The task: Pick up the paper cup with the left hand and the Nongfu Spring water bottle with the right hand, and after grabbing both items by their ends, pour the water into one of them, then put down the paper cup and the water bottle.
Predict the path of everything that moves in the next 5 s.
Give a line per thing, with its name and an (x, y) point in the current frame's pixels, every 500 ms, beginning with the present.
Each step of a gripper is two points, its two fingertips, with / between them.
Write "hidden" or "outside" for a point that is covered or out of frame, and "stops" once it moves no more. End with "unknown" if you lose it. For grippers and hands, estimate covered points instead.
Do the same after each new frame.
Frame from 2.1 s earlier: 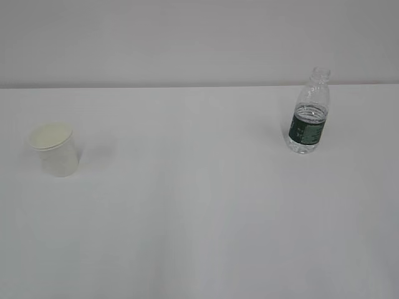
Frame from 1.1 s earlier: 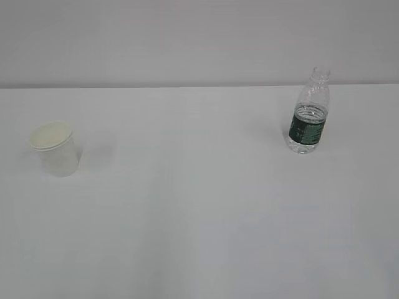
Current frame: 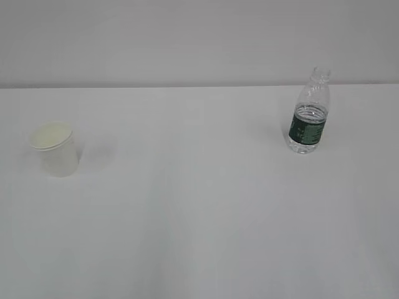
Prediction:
robot's left gripper: outside outside outside outside outside outside outside outside/(6, 106) outside/(29, 110) (17, 111)/(43, 111) (30, 117)/(56, 118)
robot's right gripper: outside outside outside outside outside outside outside (392, 78)/outside (359, 92)/(386, 91) (347, 112)/(373, 111) (335, 130)/(359, 130)

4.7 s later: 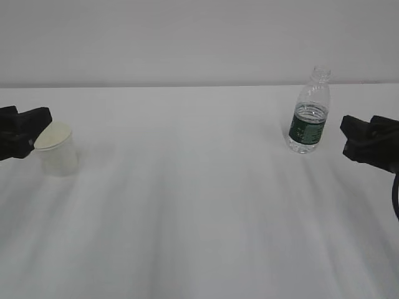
robot's left gripper: (21, 111)/(48, 112) (35, 121)/(60, 123) (22, 126)/(49, 127) (26, 162)/(52, 162) (31, 169)/(57, 171) stops
robot's right gripper: (343, 125)/(367, 124) (332, 136)/(355, 136) (326, 158)/(350, 155) (327, 152)/(357, 150) (316, 148)/(347, 145) (311, 151)/(342, 148) (307, 136)/(338, 134) (301, 137)/(330, 136) (297, 134)/(325, 134) (292, 126)/(319, 125) (287, 126)/(313, 125)

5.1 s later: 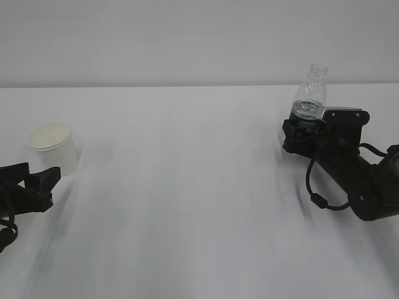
clear water bottle with green label: (307, 111) (306, 110) (306, 110) (306, 110) (305, 110) (305, 110) (305, 110) (305, 110) (305, 112) (307, 118) (312, 125)
robot's right gripper: (287, 126)/(313, 125) (285, 120)/(311, 119) (284, 113)/(310, 112) (281, 118)/(306, 116) (280, 117)/(306, 115) (283, 117)/(303, 115) (284, 117)/(303, 116) (284, 117)/(302, 116) (284, 120)/(302, 118) (285, 127)/(304, 124) (290, 137)/(309, 132)

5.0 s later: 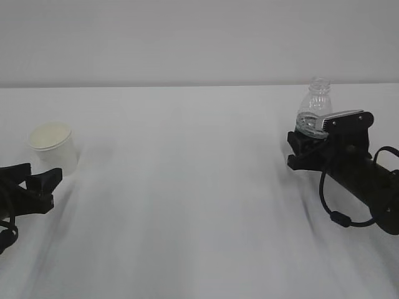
clear water bottle with green label: (312, 126) (320, 128) (331, 124) (334, 130) stops
robot's left gripper: (33, 169)/(59, 173) (36, 169)/(61, 174) (41, 170)/(64, 175) (43, 178)/(67, 183) (36, 175)/(62, 178) (33, 163)/(69, 168) (41, 168)/(76, 172) (35, 164)/(71, 165) (41, 150)/(76, 152) (46, 143)/(80, 144) (46, 141)/(79, 142)
robot's right gripper: (291, 137)/(310, 132) (298, 140)/(318, 135) (305, 137)/(326, 132) (307, 143)/(329, 138) stops

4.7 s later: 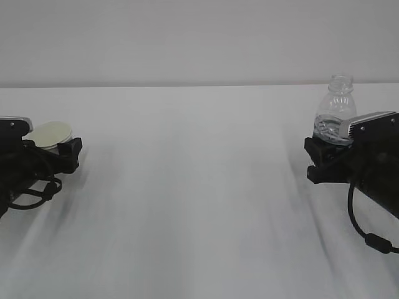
robot's left gripper: (46, 141)/(80, 142) (45, 142)/(78, 142) (46, 150)/(78, 151) (48, 153)/(78, 154) (50, 146)/(80, 147) (50, 149)/(79, 150) (48, 149)/(77, 150) (47, 148)/(77, 149) (45, 148)/(75, 148) (47, 148)/(77, 149) (47, 154)/(77, 154)

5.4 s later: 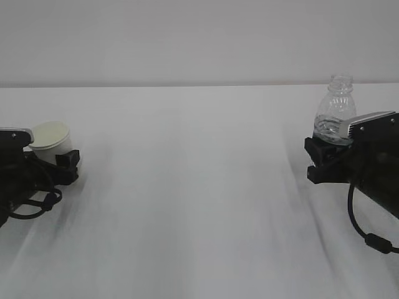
white paper cup: (53, 148) (55, 146) (76, 145) (107, 158) (126, 166) (155, 168) (198, 158) (220, 172) (237, 179) (244, 180) (243, 183)
clear water bottle with green label: (332, 131) (332, 131) (332, 131) (332, 131) (330, 131) (327, 133) (325, 134) (324, 135) (324, 136) (328, 133) (334, 129)
robot's left gripper: (47, 154)/(76, 154) (52, 153)/(74, 153) (77, 151)/(97, 156) (110, 162)/(125, 172) (132, 170)/(142, 182) (163, 171)/(170, 186) (208, 162)/(214, 180) (228, 179)/(234, 199) (243, 173)/(249, 195) (244, 186)/(250, 208) (247, 184)/(254, 205)
robot's right gripper: (308, 143)/(329, 137) (308, 143)/(329, 137) (308, 143)/(329, 137) (308, 143)/(329, 137) (306, 144)/(327, 137) (302, 145)/(323, 138) (301, 146)/(321, 138) (300, 147)/(320, 138) (300, 147)/(320, 138) (303, 147)/(324, 135) (316, 144)/(337, 129)

